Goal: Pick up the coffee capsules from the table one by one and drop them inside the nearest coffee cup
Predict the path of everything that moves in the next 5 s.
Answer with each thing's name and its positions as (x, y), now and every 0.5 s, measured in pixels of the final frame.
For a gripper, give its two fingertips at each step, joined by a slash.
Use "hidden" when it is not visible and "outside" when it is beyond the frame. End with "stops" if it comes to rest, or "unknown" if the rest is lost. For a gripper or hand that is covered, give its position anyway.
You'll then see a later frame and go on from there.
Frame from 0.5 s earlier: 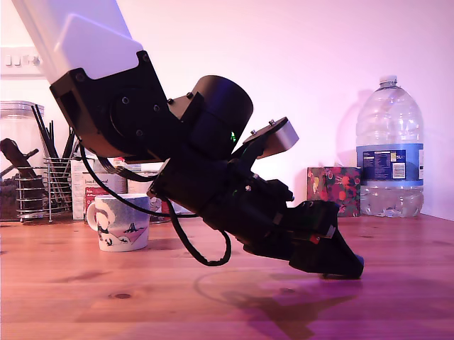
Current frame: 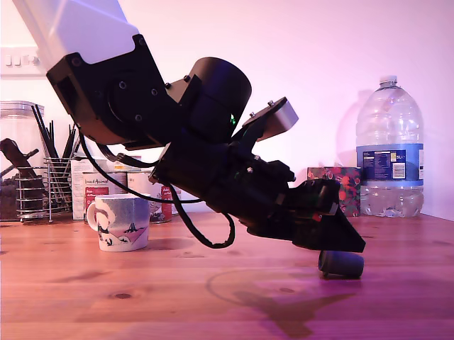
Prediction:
dark blue coffee capsule: (341, 262) (341, 262) (341, 262) (341, 262) (342, 263) (343, 263) (344, 263) (322, 239) (284, 199) (246, 159) (175, 140)
gripper: (328, 242)/(365, 247) (316, 234)/(352, 239) (317, 221)/(351, 225) (338, 231)/(370, 233) (337, 254)/(369, 257) (333, 259)/(365, 263) (336, 260)/(355, 263) (338, 260)/(356, 264) (318, 198)/(336, 198) (249, 149)/(266, 147) (161, 144)/(178, 143)

